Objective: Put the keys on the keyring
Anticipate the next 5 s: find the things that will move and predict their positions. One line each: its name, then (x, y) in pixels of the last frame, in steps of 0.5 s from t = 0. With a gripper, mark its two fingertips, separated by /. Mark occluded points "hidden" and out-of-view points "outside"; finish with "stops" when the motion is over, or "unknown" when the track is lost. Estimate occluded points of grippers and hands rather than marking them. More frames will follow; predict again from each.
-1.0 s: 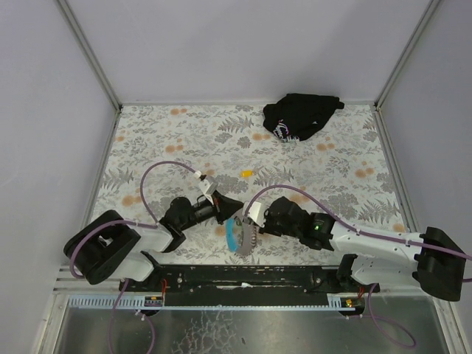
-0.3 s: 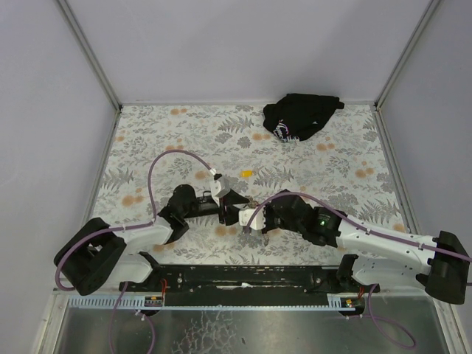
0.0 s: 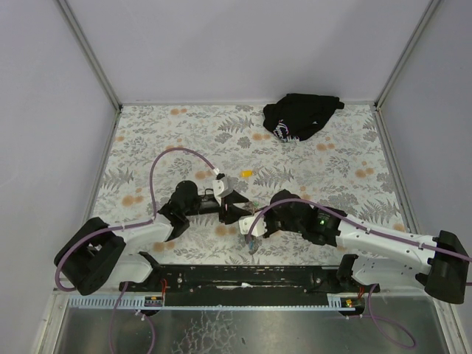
grey and blue keyring with tagged keys: (251, 229) (253, 231) (255, 232) (256, 233) (257, 234) (255, 233) (252, 233) (250, 232) (247, 230) (241, 226) (232, 220)
robot's left gripper: (250, 202)/(252, 213) (253, 210)/(254, 215) (254, 214)/(254, 218) (256, 216)/(256, 216) (256, 213)/(256, 213) (253, 211)/(253, 211) (250, 207)/(250, 207) (251, 207)/(251, 207) (249, 207)/(249, 207) (243, 205)/(243, 206) (231, 202)/(231, 202)
robot's right gripper: (260, 210)/(260, 210) (258, 210)/(258, 210) (257, 210)/(257, 210) (257, 210)/(257, 210) (261, 210)/(261, 210) (261, 213)/(261, 213) (258, 214)/(258, 214) (257, 215)/(257, 215) (260, 209)/(260, 209) (261, 207)/(263, 200) (263, 202)/(276, 185)

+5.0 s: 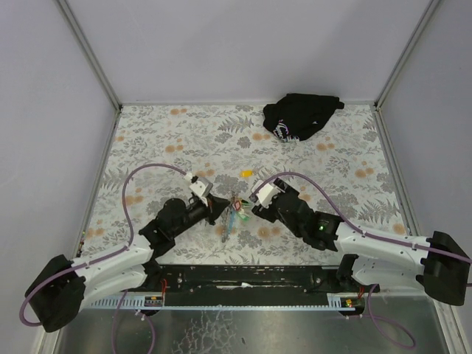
robot's left gripper: (230, 202)/(230, 202) (214, 193)/(214, 193) (229, 205)/(230, 205) (246, 207)/(246, 208) (244, 196)/(250, 201) (216, 193)/(231, 198) (187, 188)/(208, 183) (177, 186)/(197, 175) (186, 190)/(207, 184) (187, 192)/(208, 188) (183, 191)/(204, 188)
robot's right gripper: (264, 202)/(277, 185) (268, 199)/(288, 183) (267, 202)/(289, 188) (266, 207)/(288, 194) (269, 207)/(290, 194) (269, 204)/(291, 192) (299, 188)/(324, 187) (316, 181)/(342, 187) (306, 187)/(331, 189) stops

